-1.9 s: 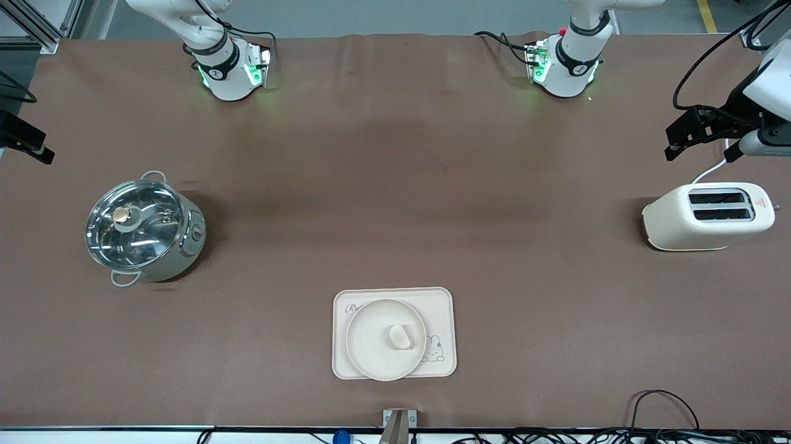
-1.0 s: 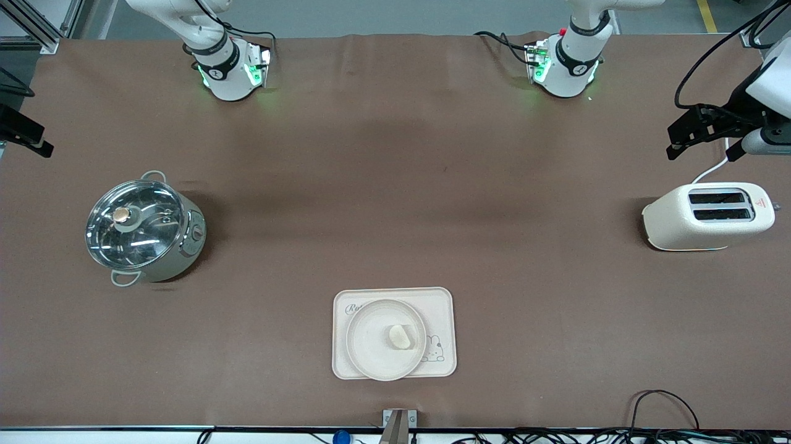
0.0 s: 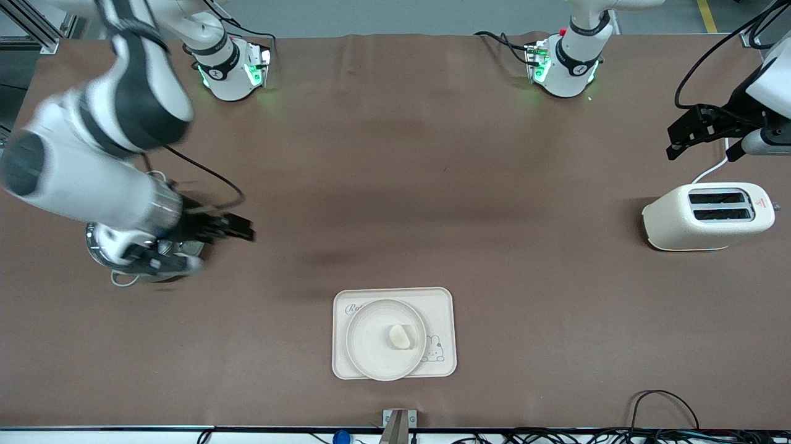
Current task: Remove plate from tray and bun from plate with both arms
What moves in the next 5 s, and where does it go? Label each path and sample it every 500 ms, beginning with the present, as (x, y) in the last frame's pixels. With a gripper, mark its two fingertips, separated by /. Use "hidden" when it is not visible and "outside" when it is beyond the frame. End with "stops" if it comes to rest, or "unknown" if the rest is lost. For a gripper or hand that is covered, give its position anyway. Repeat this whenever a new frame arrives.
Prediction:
round cream plate: (386, 339) (386, 339) (386, 339) (386, 339) (384, 339) (397, 340) (410, 299) (387, 249) stops
small white bun: (399, 337) (399, 337) (399, 337) (399, 337) (397, 336) (410, 337) (422, 296) (398, 247) (398, 241) (399, 242) hidden
robot's left gripper: (671, 156)/(726, 157) (671, 156)/(726, 158) (671, 156)/(726, 158) (671, 156)/(726, 158) (671, 156)/(726, 158) (671, 156)/(726, 158) (671, 156)/(726, 157) (670, 155)/(725, 157) (605, 142)/(654, 142) (496, 182)/(540, 181) (399, 238)/(433, 231)
robot's right gripper: (215, 240)/(253, 237) (322, 286)/(353, 290) (338, 322)/(359, 326) (335, 335)/(350, 337) (346, 337)/(352, 337) (361, 337)/(363, 338) (377, 304)/(378, 304) (351, 249)/(352, 249) (350, 243)/(361, 243) (267, 230)/(297, 227) (114, 182)/(158, 180)

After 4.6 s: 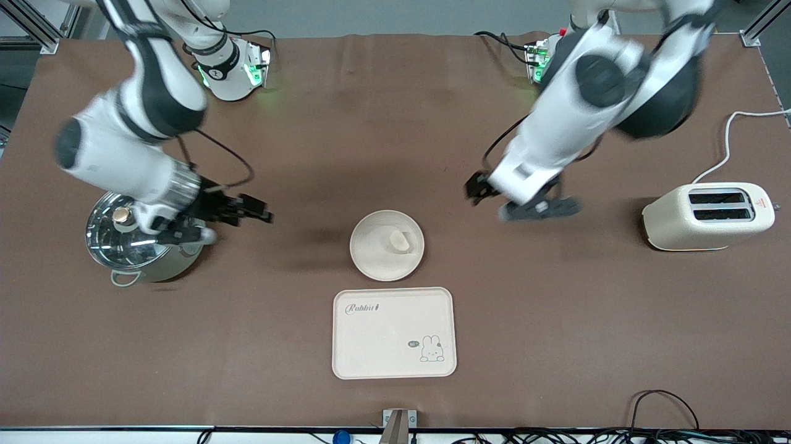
small white bun: (399, 242) hidden hidden hidden hidden hidden hidden (553, 279) (546, 279) stops
robot's left gripper: (474, 201)/(517, 198) (391, 243)/(425, 236) (376, 248)/(407, 240) (383, 249)/(400, 244) (399, 251)/(404, 249) (491, 273)/(495, 273) (555, 281)/(558, 281) (547, 280)/(569, 288) (577, 283)/(615, 295) (640, 222)/(691, 230) (664, 167)/(723, 172)
robot's right gripper: (239, 223)/(270, 219) (91, 173)/(137, 172) outside/(51, 127) (4, 130)/(59, 131) stops

